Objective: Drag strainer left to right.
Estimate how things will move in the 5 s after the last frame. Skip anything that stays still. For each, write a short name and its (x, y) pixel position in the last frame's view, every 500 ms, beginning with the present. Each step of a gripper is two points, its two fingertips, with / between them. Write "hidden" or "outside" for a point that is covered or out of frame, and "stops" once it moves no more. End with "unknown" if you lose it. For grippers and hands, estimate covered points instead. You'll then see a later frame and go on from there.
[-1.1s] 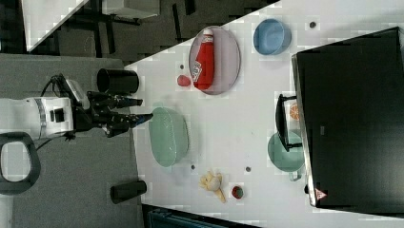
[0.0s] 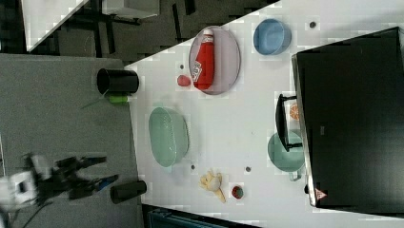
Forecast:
green oval strainer: (168, 136) (168, 136) (168, 136) (168, 136) (173, 138) (179, 140) (188, 140) (198, 138) (211, 135) (223, 132) (235, 131)
black robot gripper: (107, 159)/(119, 177) (131, 150)/(139, 170) (155, 142)/(159, 163) (173, 135)/(175, 157) (178, 133)/(181, 156) (184, 131)/(188, 154) (196, 128)/(200, 153) (209, 125)/(212, 152) (222, 120)/(224, 149) (236, 116)/(236, 146) (249, 115)/(249, 147)

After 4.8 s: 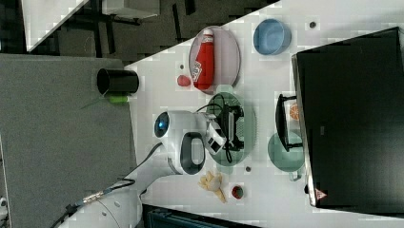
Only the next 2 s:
green oval strainer: (231, 130) (240, 132) (244, 134) stops
black robot gripper: (244, 113)/(244, 145) (258, 117)/(256, 150) (237, 119)/(238, 151) (189, 118)/(196, 149) (148, 118)/(161, 147)

